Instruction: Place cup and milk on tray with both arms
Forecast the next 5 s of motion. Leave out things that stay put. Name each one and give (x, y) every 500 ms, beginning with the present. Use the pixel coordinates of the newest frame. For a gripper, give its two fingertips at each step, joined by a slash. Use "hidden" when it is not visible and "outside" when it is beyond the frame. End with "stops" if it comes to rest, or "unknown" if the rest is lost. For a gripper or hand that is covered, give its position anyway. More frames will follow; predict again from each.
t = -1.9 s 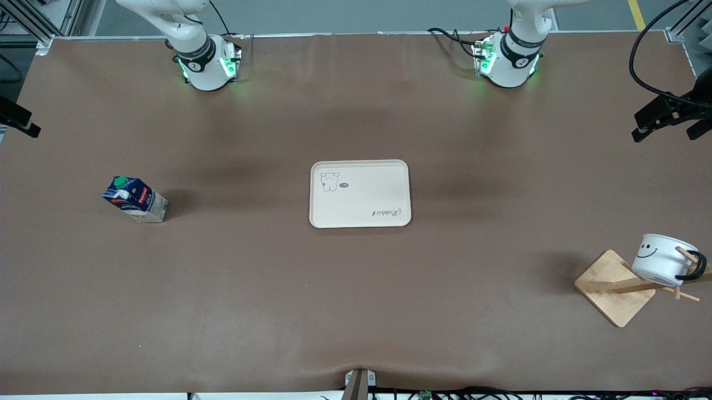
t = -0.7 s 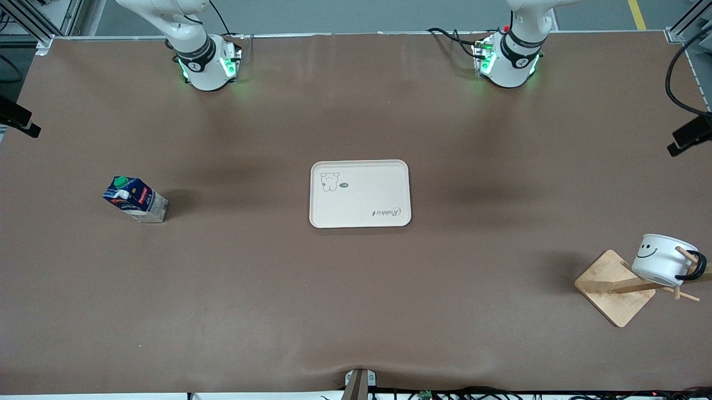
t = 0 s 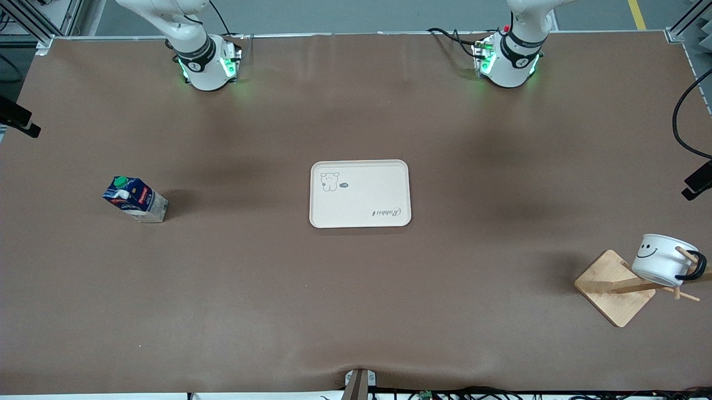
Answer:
white smiley mug: (665, 259) (665, 259) (665, 259) (665, 259) (665, 258) (662, 255) (642, 245) (584, 232) (514, 217) (453, 201) (412, 188)
robot's left gripper: (688, 197)/outside (672, 220)/(705, 207) (654, 241)/(683, 231) (647, 251)/(669, 244) (647, 252)/(654, 251) (642, 254)/(645, 254) (627, 244)/(630, 243) (589, 227)/(592, 226) (507, 218)/(510, 216) (435, 205)/(437, 203) (389, 193)/(391, 191)
robot's right gripper: outside/(37, 133) outside/(37, 133) outside/(37, 133) outside/(37, 133) outside/(37, 133) outside/(37, 133) outside/(37, 134) outside/(37, 134) outside/(42, 137) outside/(42, 144) (7, 166)/(52, 168)

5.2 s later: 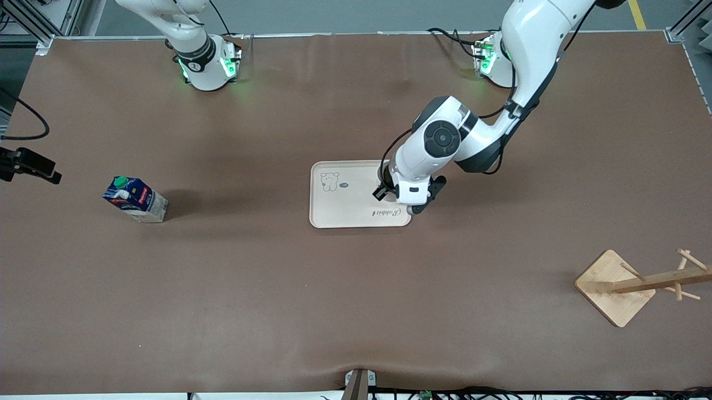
blue and white milk carton: (137, 199) (137, 199) (137, 199) (137, 199) (137, 199) (137, 199) (137, 199) (141, 192) (181, 182) (256, 173) (306, 175)
robot's left gripper: (381, 190)/(383, 188) (381, 185)/(382, 184) (382, 183)/(383, 181) (377, 188)/(387, 176) (380, 207)/(398, 182) (457, 235)/(474, 204) (531, 243)/(554, 216) (597, 226)/(629, 205) (645, 198)/(684, 181) (665, 177)/(711, 163) (668, 161)/outside
robot's right gripper: (14, 178)/(57, 180) (45, 187)/(83, 191) (58, 183)/(92, 188) (84, 195)/(113, 200) (99, 190)/(129, 195) (91, 189)/(123, 193) (107, 189)/(136, 192) (102, 179)/(124, 181) (153, 169)/(172, 170) (235, 151)/(254, 153) (298, 157)/(316, 160)

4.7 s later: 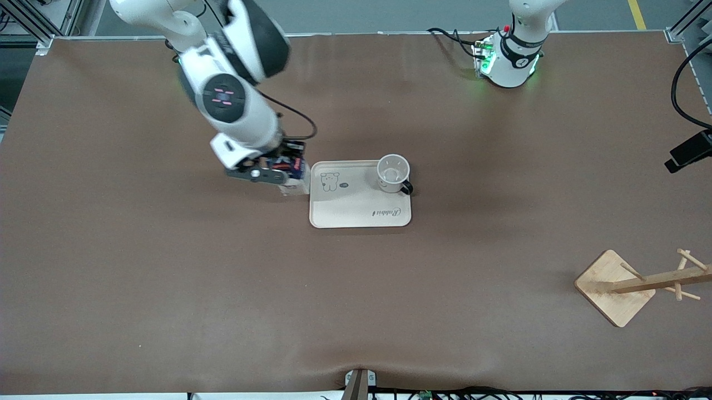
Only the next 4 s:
blue and white milk carton: (291, 172) (319, 178) (327, 181) stops
robot's left gripper: (670, 168)/outside (661, 154)/(710, 141) (650, 142)/(698, 129) (651, 136)/(697, 124) (651, 135)/(698, 123) (644, 133)/(691, 122) (606, 132)/(653, 126) (594, 141)/(640, 135) (595, 141)/(641, 135)
robot's right gripper: (274, 153)/(293, 156) (302, 162)/(320, 165) (315, 166)/(333, 169) (311, 165)/(337, 169) (294, 169)/(328, 175) (227, 178)/(264, 191) (125, 175)/(168, 185) (49, 177)/(92, 183) (17, 162)/(63, 163)

